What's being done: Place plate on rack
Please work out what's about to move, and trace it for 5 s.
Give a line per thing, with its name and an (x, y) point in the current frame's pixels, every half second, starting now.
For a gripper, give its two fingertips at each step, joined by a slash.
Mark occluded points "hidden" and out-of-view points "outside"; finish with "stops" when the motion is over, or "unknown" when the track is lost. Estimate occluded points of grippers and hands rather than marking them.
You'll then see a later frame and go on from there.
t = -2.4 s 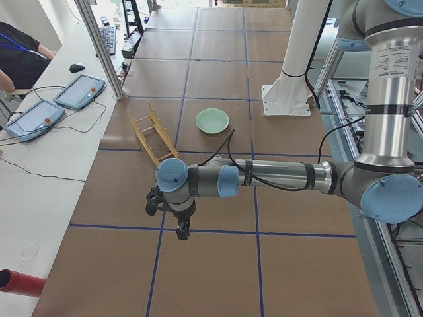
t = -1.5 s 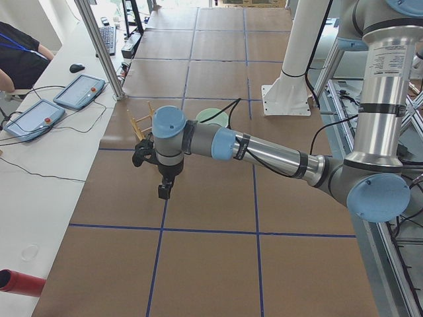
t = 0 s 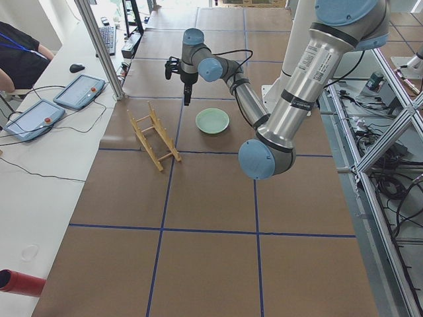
light green plate: (212, 121) (212, 121) (212, 121) (212, 121) (212, 121) (212, 121) (212, 118) (204, 106) (190, 90) (174, 80) (163, 77)
black robot gripper: (186, 106)/(187, 103) (196, 108)/(197, 105) (206, 111)/(206, 108) (212, 113)/(213, 110) (213, 115)/(214, 111) (213, 114)/(214, 111) (211, 107)/(212, 106) (203, 93)/(203, 91) (188, 74)/(189, 72) (176, 65)/(177, 63) (170, 66)/(169, 63)

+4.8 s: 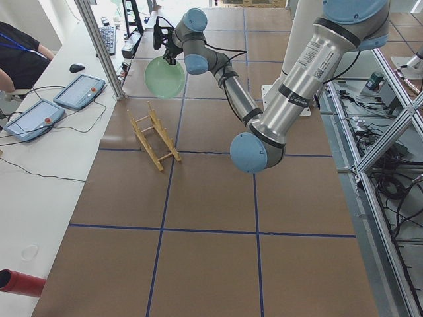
light green plate: (165, 77) (159, 75) (146, 79) (135, 85) (132, 93) (135, 97) (137, 101) (138, 105) (139, 109) stops
black robot gripper: (172, 65)/(171, 62) (166, 67)/(165, 65) (152, 75)/(151, 73) (140, 83)/(139, 81) (137, 89)/(137, 87) (139, 94)/(139, 91) (141, 98)/(141, 96) (143, 102)/(142, 99) (144, 105)/(143, 103) (144, 111)/(142, 106) (143, 116)/(142, 112)

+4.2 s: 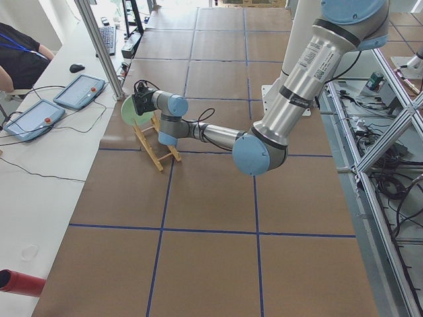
black robot gripper: (144, 107)/(143, 103) (143, 113)/(142, 108) (143, 118)/(141, 113) (143, 130)/(142, 124) (146, 153)/(146, 148) (148, 177)/(150, 173) (157, 198)/(159, 194) (169, 217)/(171, 213) (181, 236)/(182, 232) stops

